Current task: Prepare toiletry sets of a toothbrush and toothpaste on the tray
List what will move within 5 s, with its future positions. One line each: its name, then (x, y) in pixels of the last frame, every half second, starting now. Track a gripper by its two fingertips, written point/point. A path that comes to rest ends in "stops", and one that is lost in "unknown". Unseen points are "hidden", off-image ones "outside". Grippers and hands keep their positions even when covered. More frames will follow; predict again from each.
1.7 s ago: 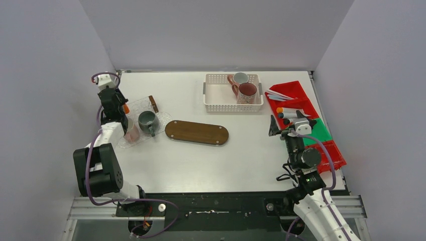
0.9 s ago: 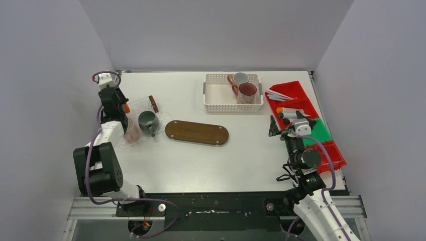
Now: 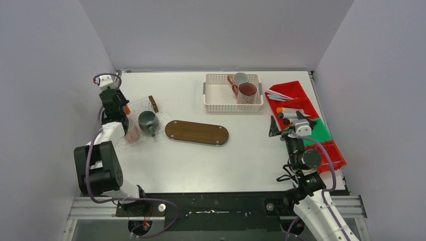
robot's left gripper: (117, 93)/(118, 93) (119, 96)/(119, 96) (120, 100)/(120, 100) (117, 104)/(122, 101) (109, 102)/(121, 96) (116, 99)/(134, 93) (138, 97)/(159, 94) (146, 97)/(167, 96) stops
robot's right gripper: (273, 115)/(296, 112) (273, 115)/(296, 112) (273, 115)/(296, 112) (273, 115)/(297, 112) (274, 115)/(297, 112) (273, 104)/(296, 102) (271, 104)/(292, 108) (281, 105)/(295, 115) (288, 104)/(295, 111) (290, 112)/(295, 117) (291, 112)/(295, 117)

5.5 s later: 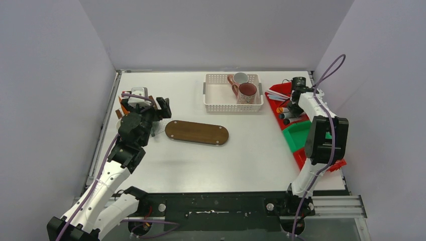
white toothpaste tube with dark cap: (292, 114) (293, 112) (272, 111) (246, 110) (227, 111) (219, 114) (212, 117) (200, 110) (185, 103) (160, 95) (141, 93)
robot's left gripper: (146, 99)/(167, 98) (148, 99)/(169, 99) (160, 99)/(179, 101) (175, 99)/(191, 102) (190, 97)/(202, 100) (202, 101)/(210, 102) (206, 101)/(207, 101) (201, 100)/(201, 100) (181, 91)/(181, 91) (155, 84)/(155, 84) (135, 82)/(135, 82)
robot's right gripper: (292, 112)/(294, 114) (295, 107)/(297, 109) (280, 106)/(282, 107) (248, 107)/(249, 107) (227, 117)/(227, 116) (216, 119)/(217, 118) (214, 119)/(214, 117) (214, 121)/(216, 113) (233, 109)/(245, 95) (260, 105)/(281, 97) (276, 113)/(300, 111)

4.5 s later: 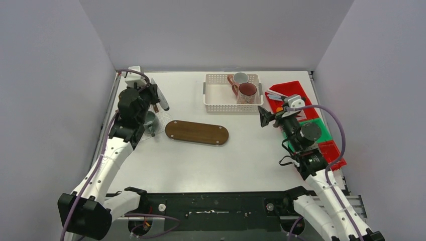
white toothpaste tube with dark cap: (160, 95) (141, 93) (136, 93) (137, 93) (138, 95) (140, 96) (142, 98) stops
robot's left gripper: (155, 84)/(155, 84) (135, 82)/(135, 81) (129, 81)/(129, 81) (133, 82)/(133, 82) (132, 84)/(132, 84) (134, 84)/(134, 84) (137, 89)/(137, 89) (137, 89)/(138, 89) (137, 90)/(139, 90) (130, 88)/(140, 85) (124, 89)/(142, 84)
robot's right gripper: (260, 105)/(281, 97) (277, 113)/(300, 111) (280, 114)/(304, 113) (280, 115)/(303, 113) (279, 116)/(303, 114) (279, 116)/(303, 114) (279, 116)/(303, 114) (279, 116)/(303, 114) (279, 116)/(303, 114) (279, 116)/(303, 114) (279, 108)/(303, 108)

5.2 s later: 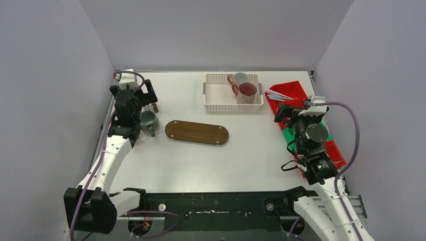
robot's left gripper: (130, 91)/(150, 87) (134, 98)/(156, 96) (141, 108)/(163, 107) stops
robot's right gripper: (281, 103)/(304, 105) (275, 103)/(296, 108) (274, 98)/(285, 105) (270, 93)/(277, 101) (273, 92)/(277, 99) (272, 95)/(275, 99) (274, 96)/(275, 98) (276, 97)/(277, 99) (276, 96)/(277, 99) (277, 97)/(277, 98) (282, 94)/(282, 95)

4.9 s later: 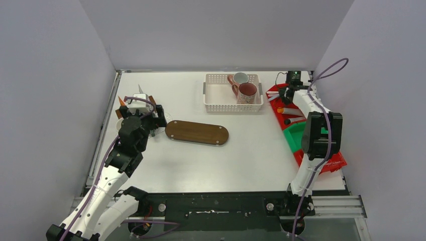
light blue toothbrush: (284, 95) (293, 95) (295, 98) (297, 99) (293, 95) (267, 86) (234, 98) (215, 104) (208, 108) (209, 106) (199, 104)
robot's left gripper: (140, 110)/(162, 109) (140, 110)/(161, 109) (140, 110)/(161, 109) (139, 110)/(161, 109) (144, 109)/(165, 109) (156, 104)/(175, 106) (175, 105)/(190, 107) (190, 103)/(203, 103) (202, 104)/(209, 104) (211, 104)/(211, 104) (200, 100)/(200, 100)
robot's right gripper: (281, 95)/(282, 96) (286, 96)/(287, 97) (288, 100)/(289, 101) (294, 105)/(294, 106) (293, 99)/(294, 100) (265, 102)/(267, 102) (238, 112)/(239, 112) (220, 118)/(221, 117) (216, 120)/(217, 119) (217, 118)/(218, 117) (214, 124)/(225, 114)

